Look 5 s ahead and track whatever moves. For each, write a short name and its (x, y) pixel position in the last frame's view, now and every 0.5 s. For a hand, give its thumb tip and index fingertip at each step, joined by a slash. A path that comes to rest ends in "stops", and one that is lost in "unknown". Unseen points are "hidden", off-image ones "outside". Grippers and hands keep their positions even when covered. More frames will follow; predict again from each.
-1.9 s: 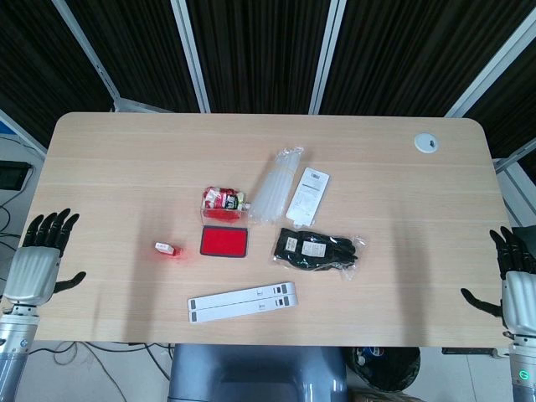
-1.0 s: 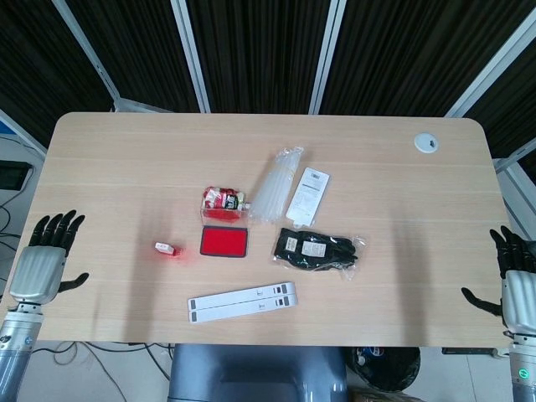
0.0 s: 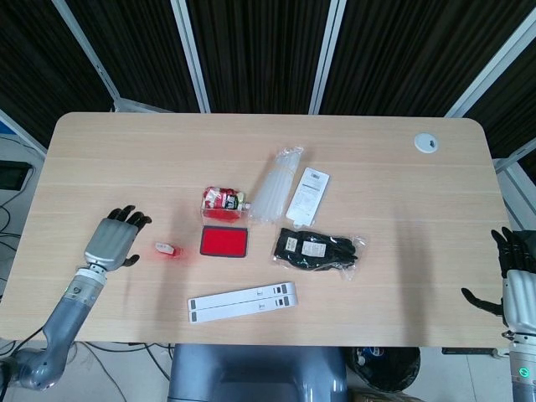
small white stamp with red base: (166, 249) (166, 249) (166, 249) (166, 249) (166, 249) (169, 247) (182, 242) (206, 239) (219, 240) stops
left robot hand: (138, 257)/(151, 220) (151, 257)/(162, 229) (161, 256)/(170, 235) (164, 255)/(172, 238) (165, 254)/(172, 239) (168, 252)/(175, 239) (181, 246)/(187, 234) (205, 244)/(212, 231) (218, 245)/(226, 232) stops

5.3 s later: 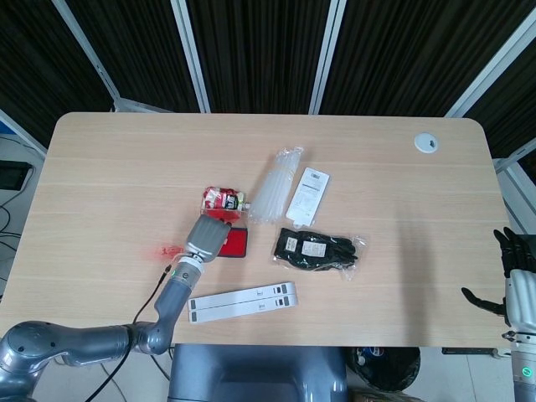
small white stamp with red base: (219, 240) (219, 240) (219, 241) (218, 241) (216, 237) (192, 238) (170, 243) (172, 247) stops
left robot hand: (218, 245)/(226, 232) (218, 245)/(226, 232) (217, 246)/(226, 233) (216, 246)/(225, 233) (215, 242)/(224, 229) (190, 243)/(198, 229) (168, 248)/(175, 234) (171, 251)/(177, 238) stops

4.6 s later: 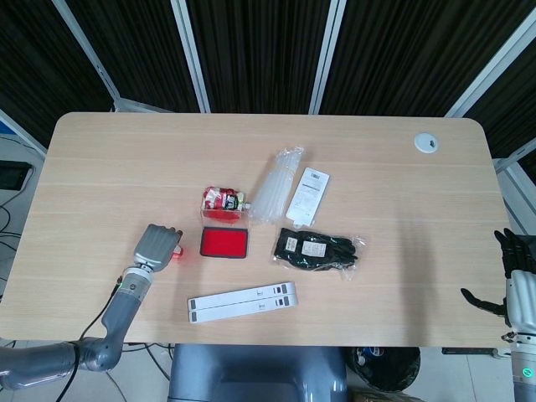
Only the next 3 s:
left robot hand: (172, 254)/(179, 240) (171, 254)/(179, 239) (171, 254)/(178, 238) (169, 254)/(179, 234) (165, 255)/(178, 222) (135, 261)/(143, 211) (100, 268)/(97, 211)

